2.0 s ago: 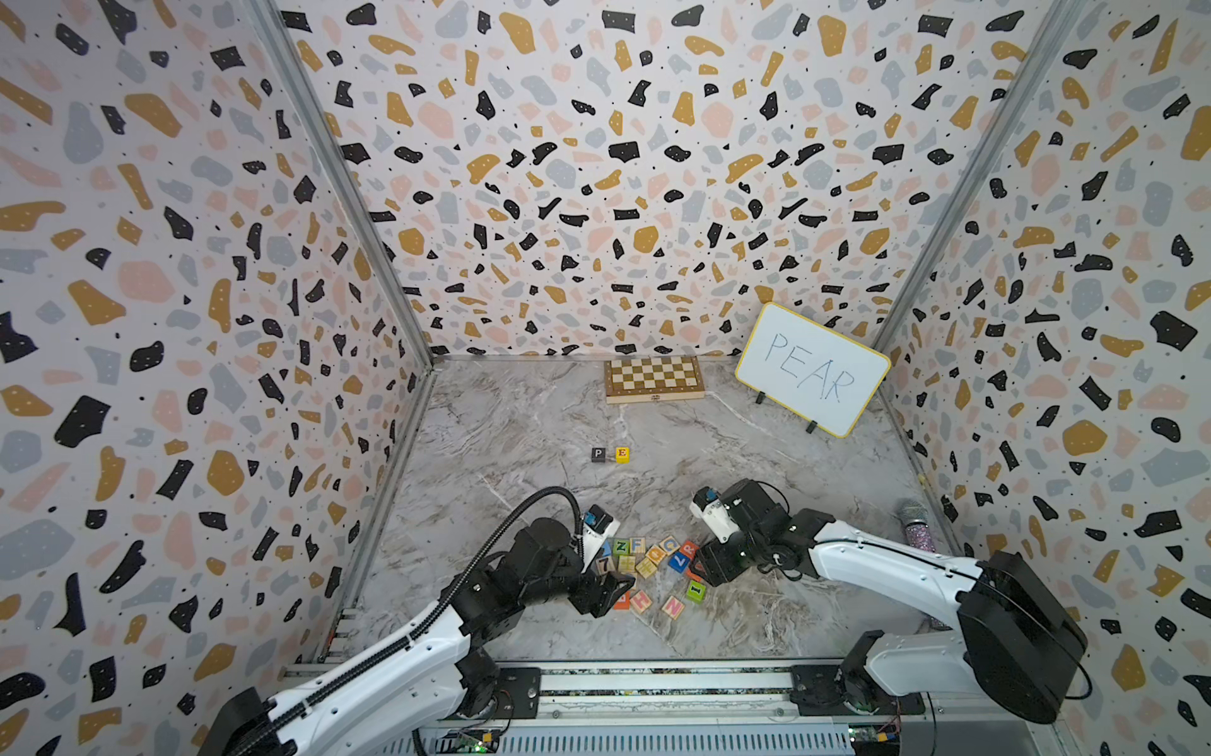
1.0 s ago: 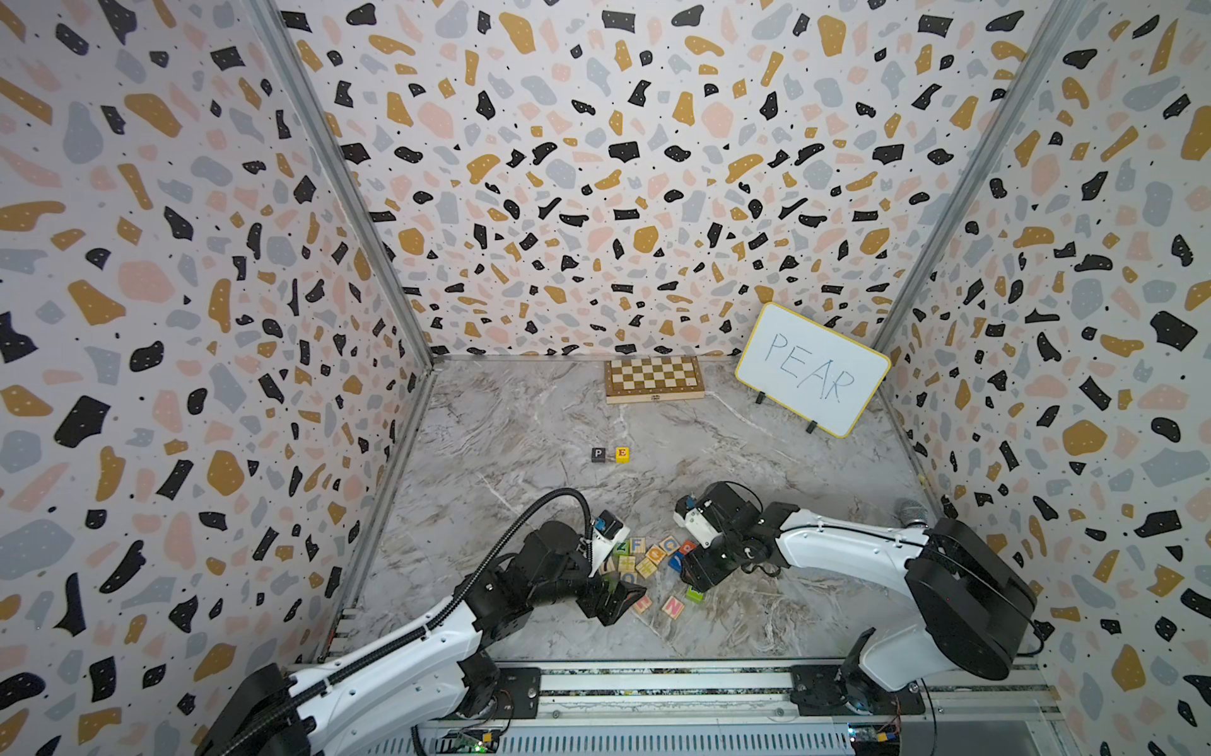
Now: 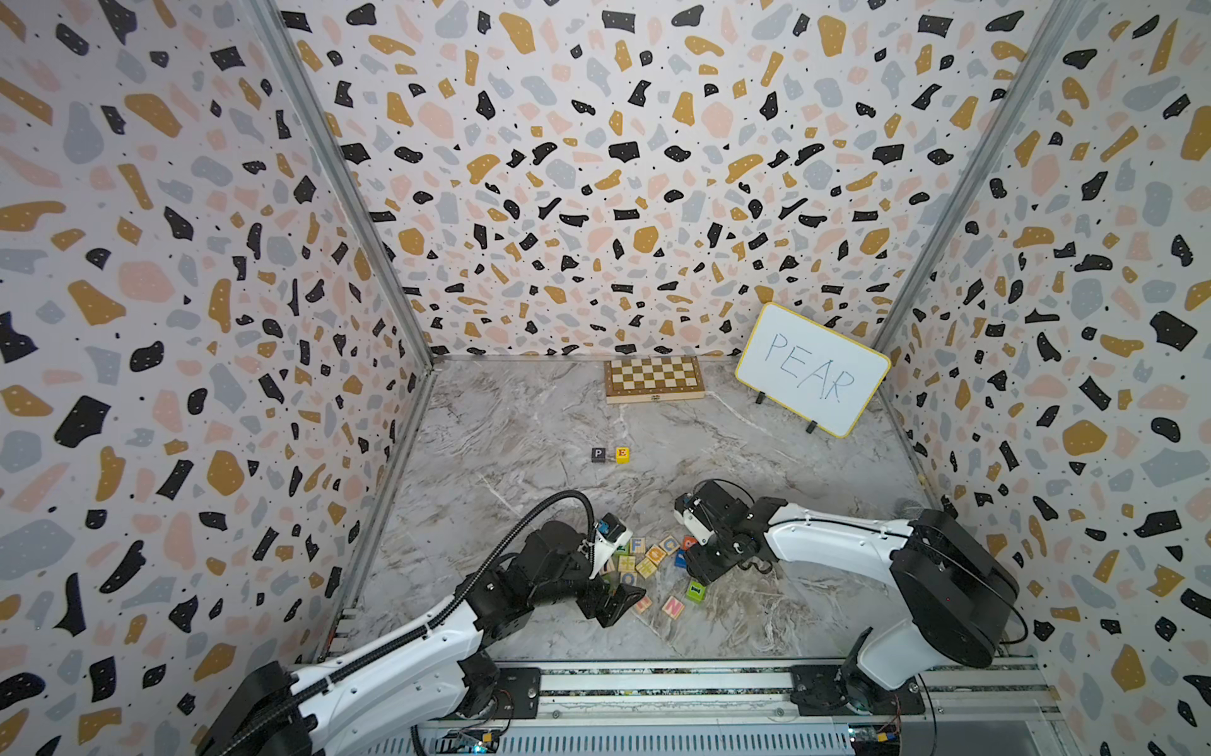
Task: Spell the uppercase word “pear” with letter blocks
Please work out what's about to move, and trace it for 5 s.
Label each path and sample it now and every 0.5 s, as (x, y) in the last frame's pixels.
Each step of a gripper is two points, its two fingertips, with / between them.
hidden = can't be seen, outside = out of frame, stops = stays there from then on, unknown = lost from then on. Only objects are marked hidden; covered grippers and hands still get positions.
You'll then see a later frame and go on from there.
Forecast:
robot's left gripper: (613, 554)/(643, 593) (613, 555)/(643, 595) (615, 555)/(644, 597) (618, 556)/(646, 598) (623, 547)/(650, 593) (632, 516)/(659, 565) (611, 452)/(646, 486) (593, 439)/(634, 452) (580, 442)/(624, 449) stops
robot's right gripper: (689, 572)/(711, 557) (688, 578)/(709, 563) (691, 576)/(710, 563) (695, 573)/(707, 565) (695, 560)/(707, 553) (691, 534)/(703, 528) (668, 487)/(681, 483) (648, 459)/(661, 457) (641, 454)/(653, 452) stops

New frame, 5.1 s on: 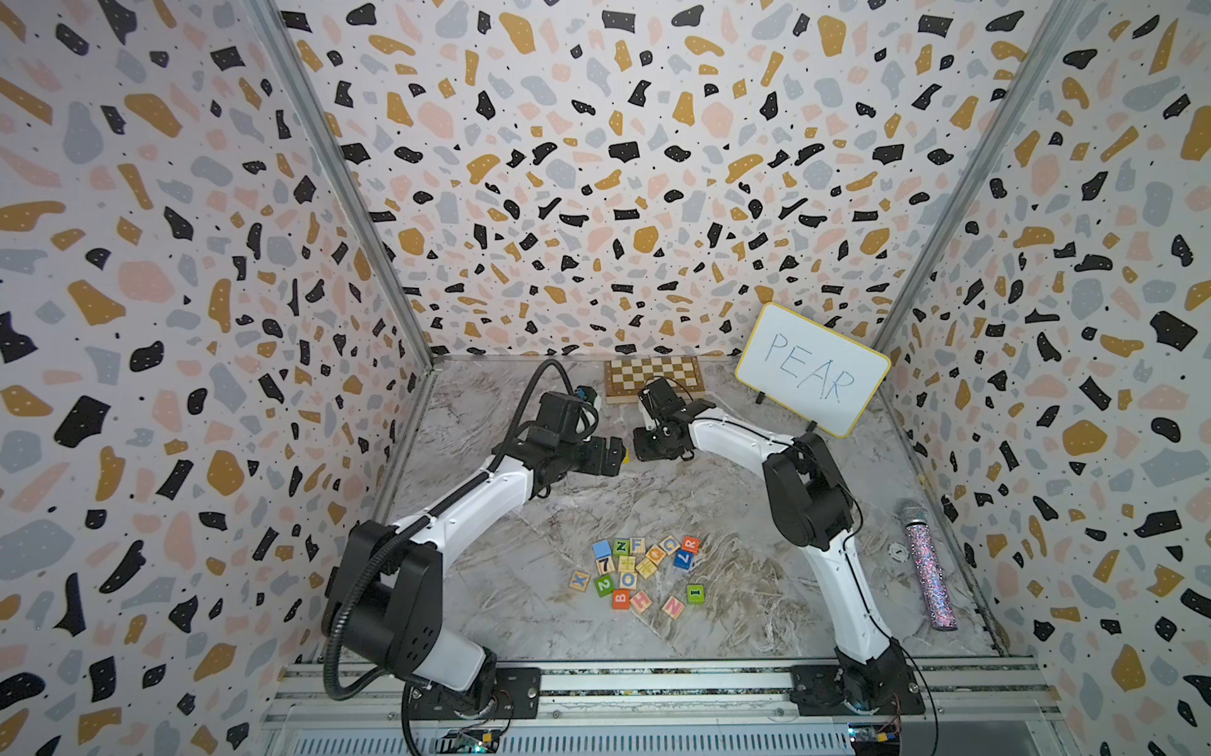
robot's left gripper: (581, 446)/(624, 453) (579, 448)/(623, 455) (579, 447)/(623, 454) (577, 440)/(621, 446) (579, 443)/(624, 451) (604, 487)/(641, 510) (613, 527)/(645, 558) stops
robot's right gripper: (635, 453)/(648, 452) (635, 454)/(649, 453) (632, 453)/(652, 452) (634, 439)/(657, 437) (645, 442)/(667, 436) (677, 507)/(698, 496) (700, 554)/(722, 543) (703, 562)/(725, 551) (688, 559)/(712, 546) (688, 550)/(707, 540) (686, 541)/(708, 530)

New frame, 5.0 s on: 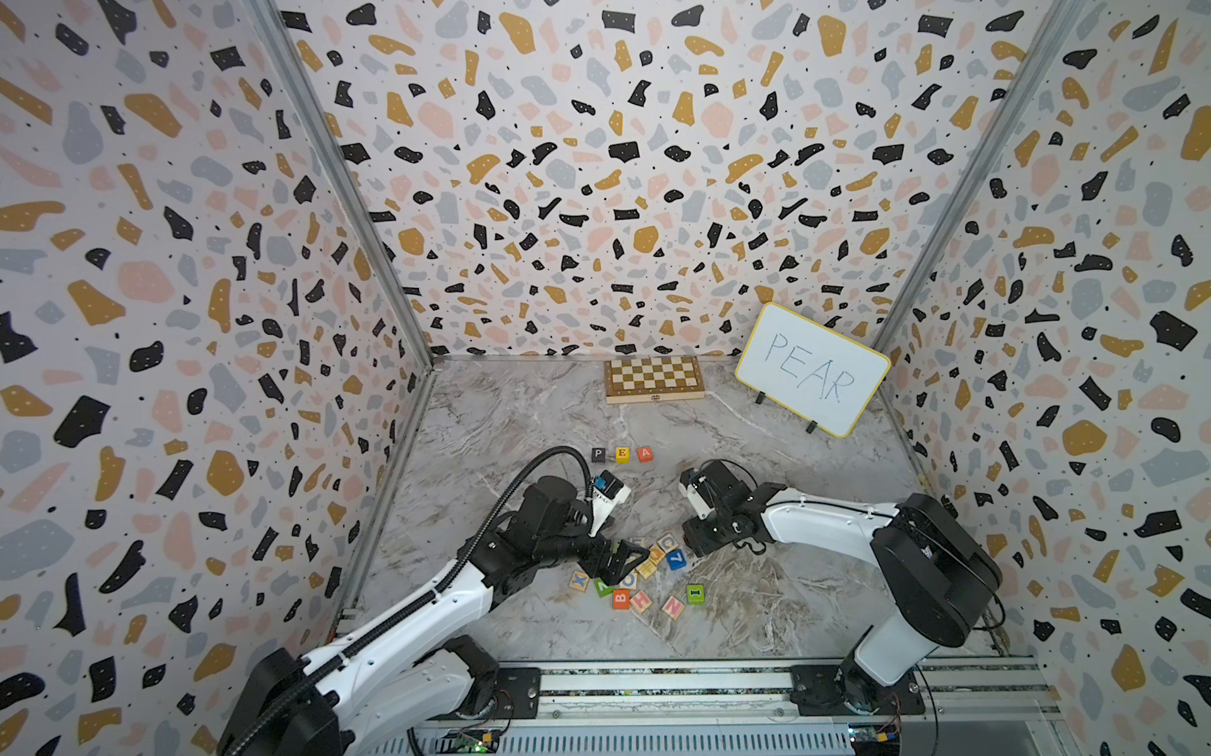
robot's left gripper: (615, 523)/(647, 554) (615, 523)/(647, 554) (615, 523)/(647, 554) (616, 521)/(648, 552) (618, 516)/(650, 548) (625, 516)/(655, 548) (636, 492)/(666, 527) (625, 442)/(657, 471) (600, 418)/(639, 433) (590, 422)/(633, 427) (602, 430)/(647, 438)
robot's right gripper: (686, 542)/(708, 531) (688, 535)/(708, 526) (691, 534)/(705, 528) (692, 533)/(704, 528) (694, 535)/(706, 530) (693, 528)/(705, 523) (687, 495)/(700, 491) (684, 460)/(697, 458) (674, 444)/(686, 442) (666, 447)/(678, 445) (660, 452)/(672, 450)

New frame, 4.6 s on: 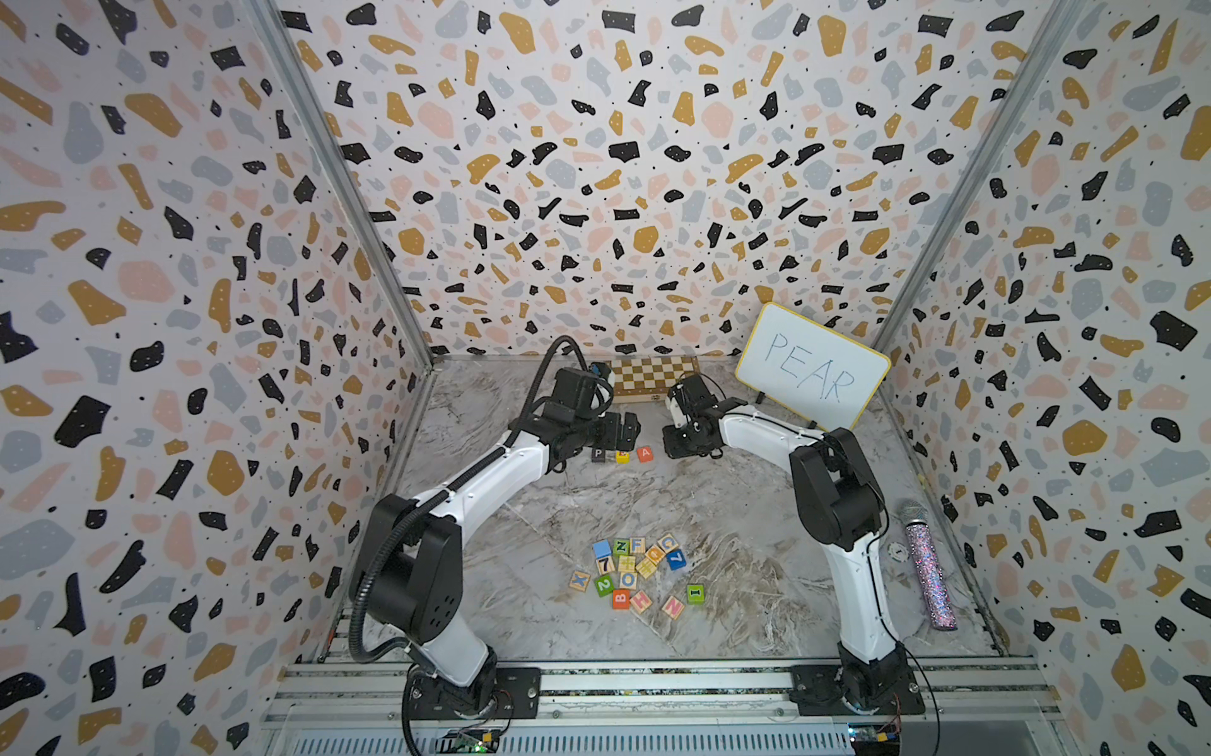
robot's left gripper: (597, 423)/(640, 429) (602, 430)/(647, 437) (599, 424)/(645, 432) (597, 429)/(642, 437) (596, 428)/(641, 436) (593, 424)/(640, 432) (593, 417)/(642, 423) (599, 423)/(648, 429) (598, 430)/(648, 440) (539, 457)/(592, 466) (478, 478)/(531, 478)
robot's right gripper: (665, 449)/(677, 447) (659, 452)/(671, 450) (659, 451)/(671, 450) (658, 452)/(670, 451) (655, 452)/(672, 451) (659, 450)/(678, 449) (691, 441)/(722, 439) (755, 469)/(798, 467) (791, 481)/(845, 486) (804, 481)/(858, 492) (816, 465)/(868, 479)

